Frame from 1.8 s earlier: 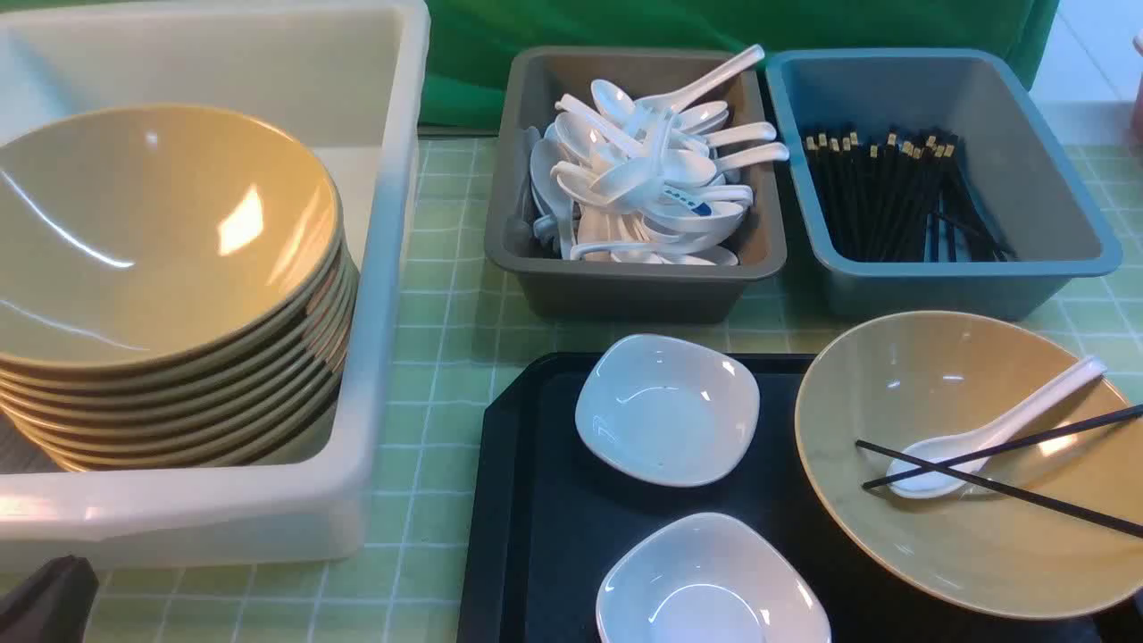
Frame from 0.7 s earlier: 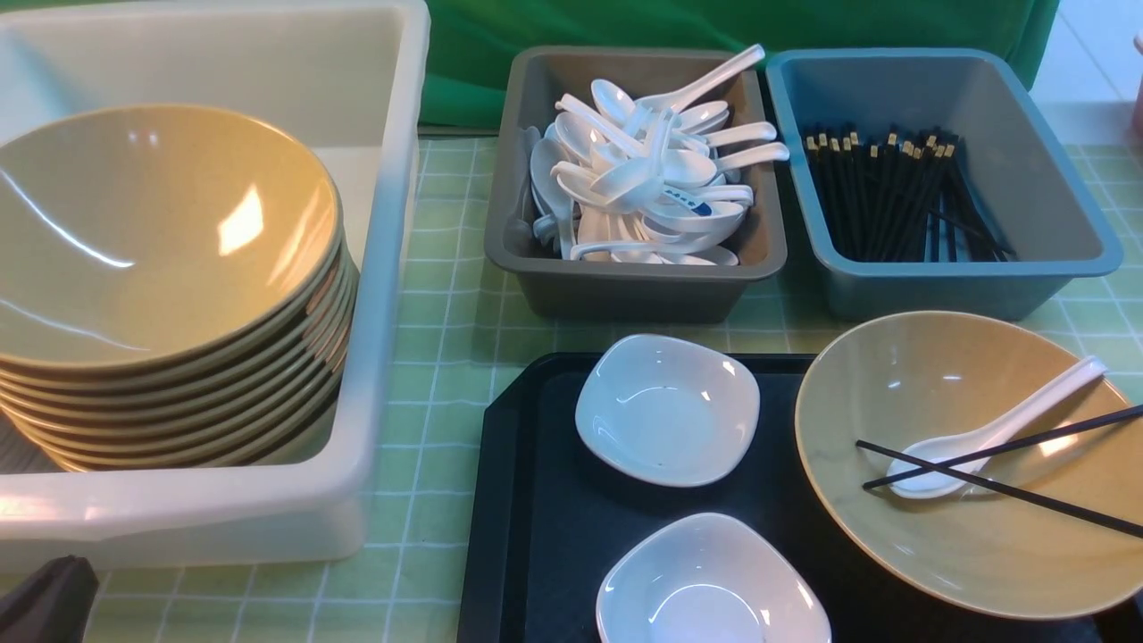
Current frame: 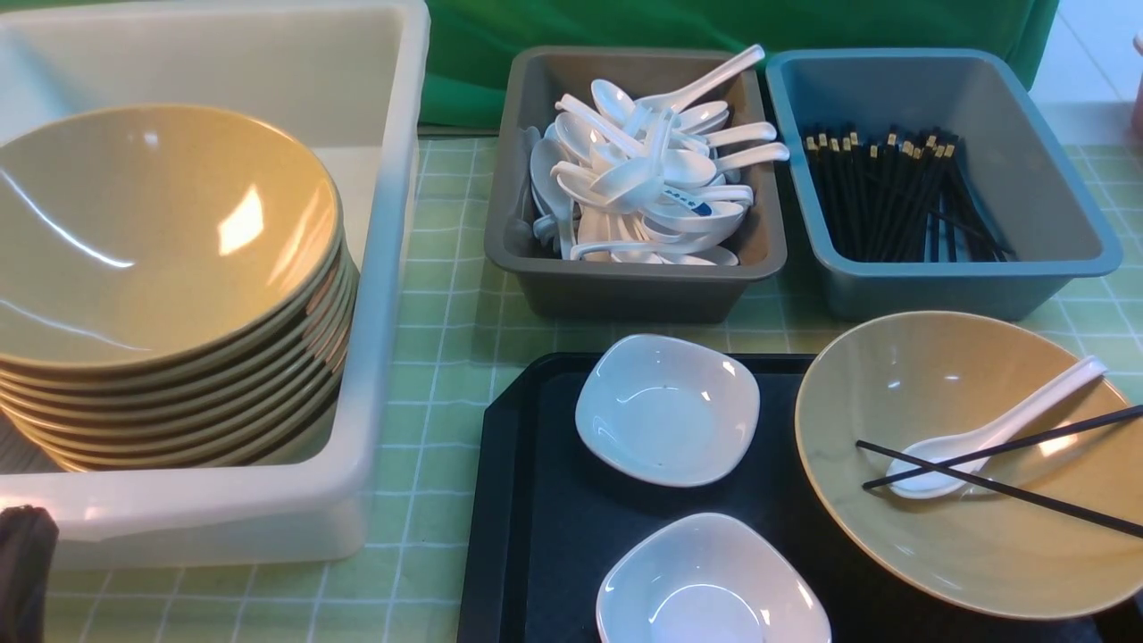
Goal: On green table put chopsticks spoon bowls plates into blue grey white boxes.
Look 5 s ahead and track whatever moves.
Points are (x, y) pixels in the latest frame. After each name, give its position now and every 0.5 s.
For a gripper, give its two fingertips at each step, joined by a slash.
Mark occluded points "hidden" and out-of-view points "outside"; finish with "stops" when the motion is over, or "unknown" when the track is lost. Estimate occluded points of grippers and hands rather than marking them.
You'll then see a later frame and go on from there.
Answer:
black chopstick: (1014, 491) (1014, 491) (1014, 491) (1014, 491) (1014, 491) (1016, 490) (1022, 468) (1025, 452) (979, 427) (959, 181) (920, 121)
black chopstick: (1014, 445) (1014, 445) (1014, 445) (1014, 445) (1014, 445) (1014, 445) (1018, 450) (1025, 459) (979, 430) (962, 185) (914, 132)
robot's left gripper: (32, 527)/(32, 527) outside outside (289, 342)/(289, 342) (456, 491)/(456, 491) (456, 487)/(456, 487) (457, 501)/(457, 501) (461, 536)/(461, 536) (460, 519)/(460, 519) (522, 391)/(522, 391) (599, 356)/(599, 356)
robot's right gripper: outside outside outside (1080, 363)/(1110, 342) (1040, 499)/(1058, 399) (1031, 521)/(1043, 429) (1069, 494)/(1085, 432) (1080, 479)/(1081, 471) (1009, 454)/(1010, 447) (955, 184)/(960, 184) (921, 115)/(935, 128)

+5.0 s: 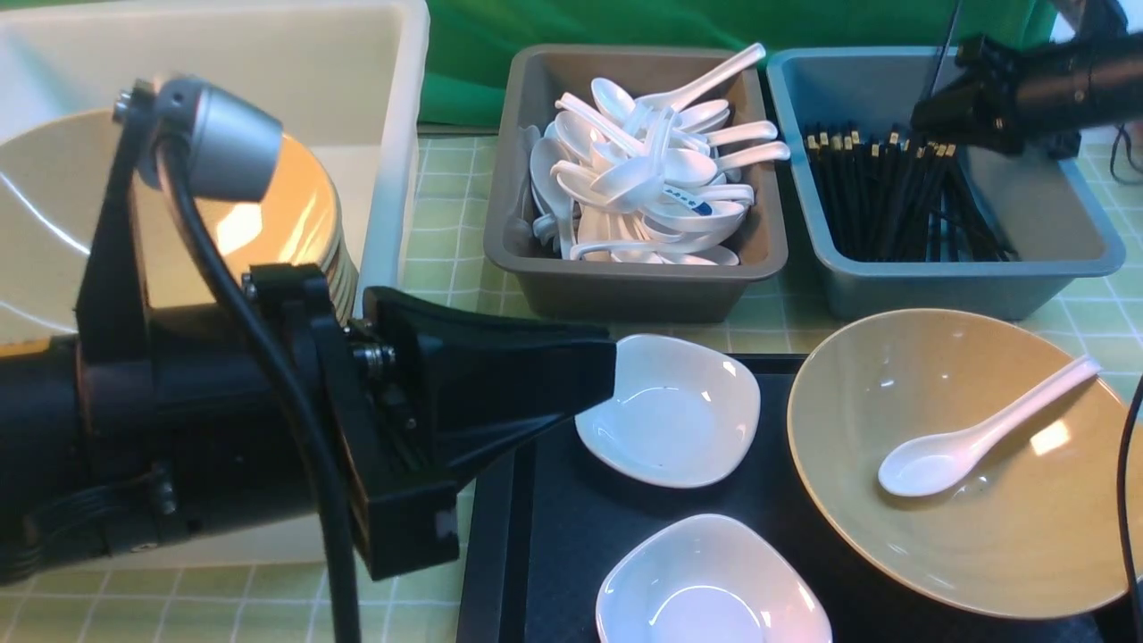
black chopstick: (920, 121) (930, 145) (941, 169) (952, 193) stops
black chopstick: (914, 132) (904, 154) (894, 175) (884, 197) stops
white soup spoon: (972, 439) (972, 439) (972, 439) (972, 439) (989, 418) (987, 419) (971, 359) (930, 282) (806, 201) (689, 125) (689, 125)
large tan bowl: (973, 463) (973, 463) (973, 463) (973, 463) (972, 439) (978, 429) (972, 427) stops
robot's left gripper: (599, 356)/(599, 356) (615, 400)/(615, 400) (481, 405)/(481, 405) (455, 413)/(455, 413) (455, 440)/(455, 440) (455, 442)/(455, 442) (455, 442)/(455, 442) (456, 412)/(456, 412) (464, 355)/(464, 355) (474, 330)/(475, 331) (692, 346)/(744, 358)
robot's right gripper: (921, 115)/(935, 128) (953, 112)/(986, 127) (974, 317)/(980, 251) (1056, 477)/(1033, 404) (1038, 480)/(1020, 410) (1028, 432)/(1015, 362) (1024, 439)/(1022, 420) (920, 257)/(926, 238) (674, 95)/(692, 84) outside outside

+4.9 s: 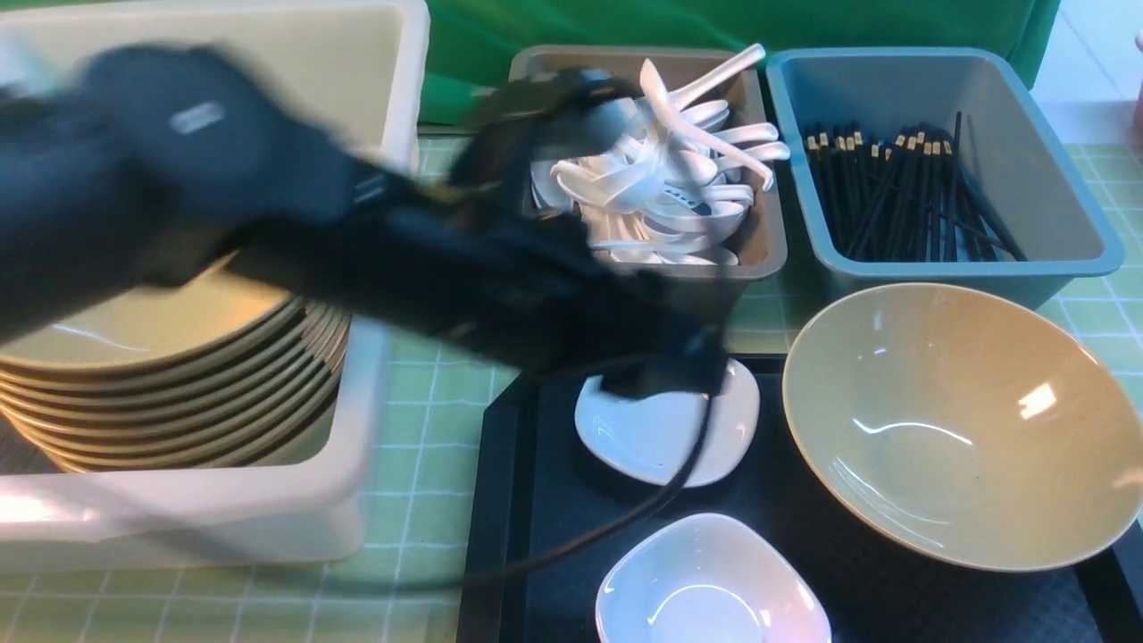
large tan bowl: (964, 427) (964, 427) (781, 329) (569, 217) (357, 104) (232, 150) (127, 217) (134, 226) stops
robot's left gripper: (668, 360)/(705, 369) (782, 380)/(863, 386) (803, 369)/(809, 369) (739, 240)/(741, 240) (207, 13)/(209, 12) outside outside outside (296, 294)/(411, 300) (568, 366)/(631, 377) (551, 394)/(608, 398)
robot's right gripper: outside outside outside outside (894, 123)/(899, 113) (578, 206)/(581, 194) (578, 213)/(581, 200) (593, 268)/(595, 251) (731, 320)/(734, 298) (819, 359)/(820, 330) (817, 354)/(818, 321)

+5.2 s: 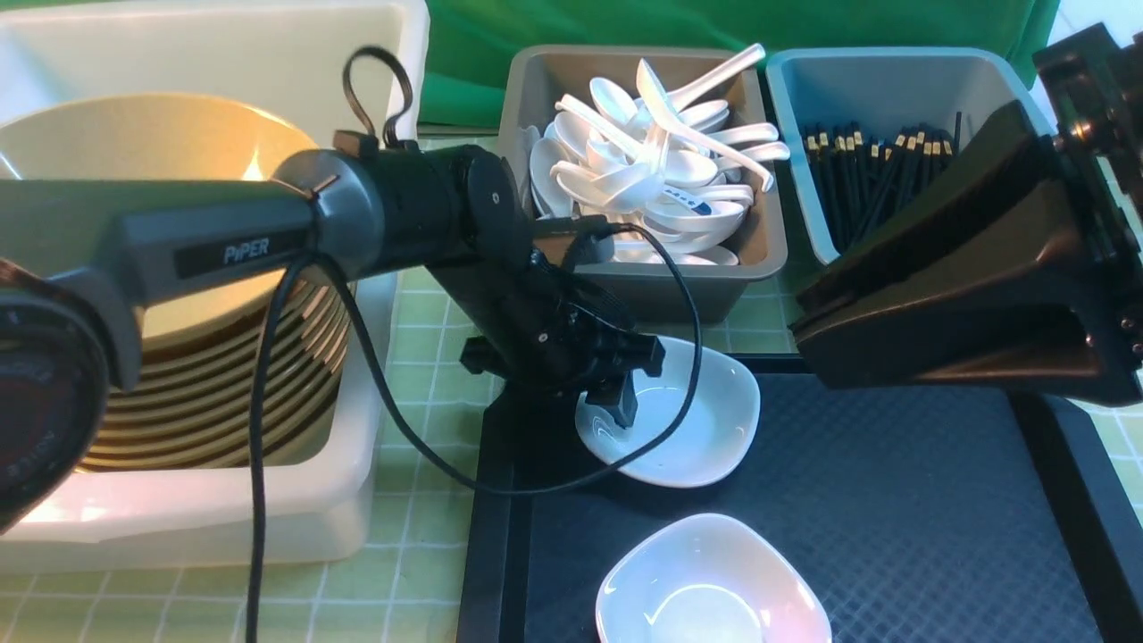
small white dish: (668, 411) (654, 377) (146, 107) hidden hidden hidden hidden hidden hidden hidden hidden
small white dish: (713, 606) (713, 606) (713, 606) (713, 606) (713, 606) (713, 606) (713, 606) (713, 606) (713, 606) (696, 571) (630, 434)
robot's left gripper: (579, 411)/(621, 414) (584, 354)/(586, 354) outside outside outside outside outside (274, 320)/(361, 330) (585, 524)/(654, 552) (642, 600)/(657, 605) (468, 323)/(470, 323)
robot's right gripper: (815, 348)/(816, 314) (810, 333)/(811, 295) (658, 295)/(658, 255) (478, 477)/(472, 431) (463, 550)/(453, 496) (461, 548)/(451, 491) (431, 483)/(420, 417) (647, 413)/(643, 355) (838, 379)/(830, 304) (903, 362)/(893, 280) (855, 335)/(846, 252)

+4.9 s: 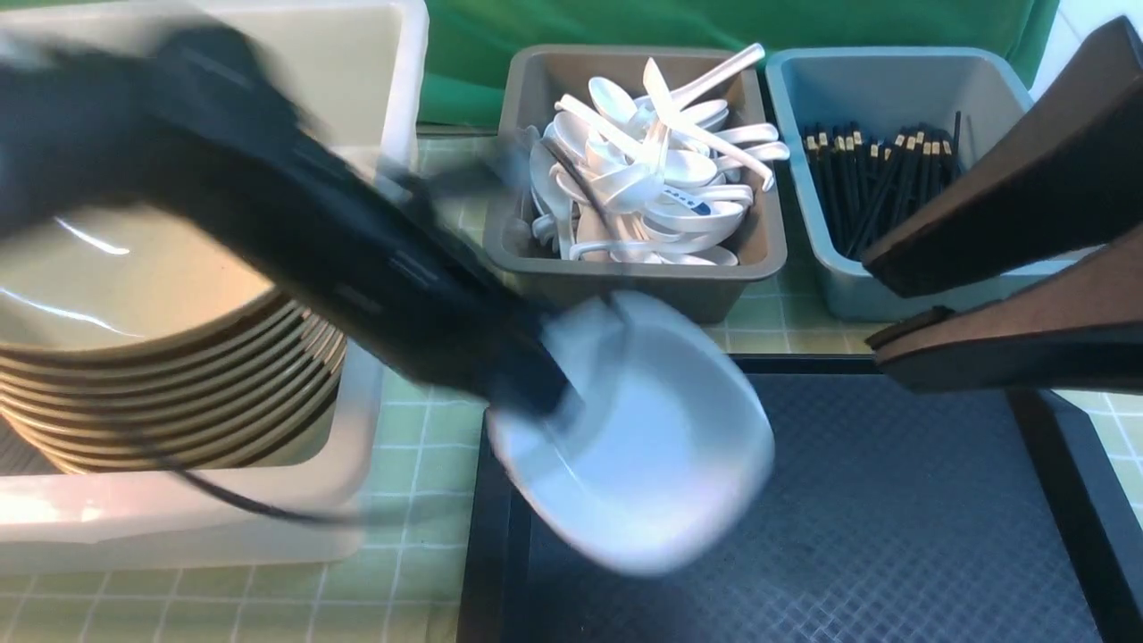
robot's left gripper: (565, 429)/(567, 429) outside outside outside outside outside (124, 160)/(184, 155) (79, 294)/(79, 294) (124, 591)/(124, 591) (97, 598)/(97, 598) (58, 488)/(58, 488)
robot's right gripper: (899, 356)/(890, 275) (475, 104)/(485, 43) (305, 161)/(318, 101) (292, 175)/(305, 114) (298, 191)/(310, 129) (370, 220)/(382, 164) (802, 91)/(834, 66) (1107, 451)/outside (1141, 538)/outside (1140, 550)/outside (1139, 551)/outside

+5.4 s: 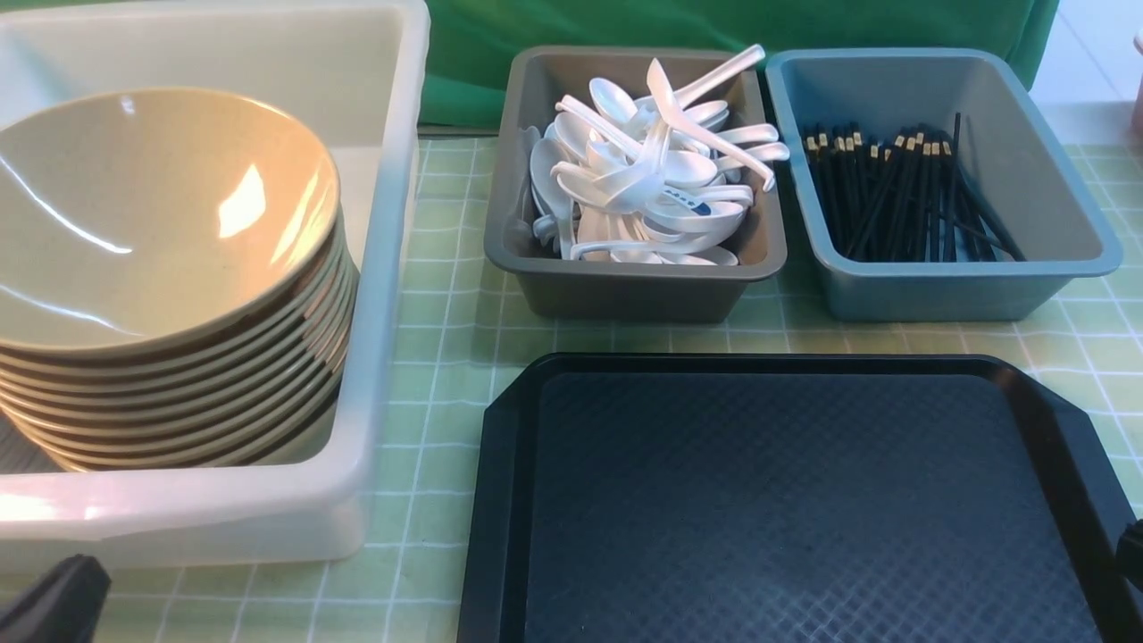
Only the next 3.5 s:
robot's right gripper: (1139, 551)/outside (1138, 552)/outside outside outside outside stops

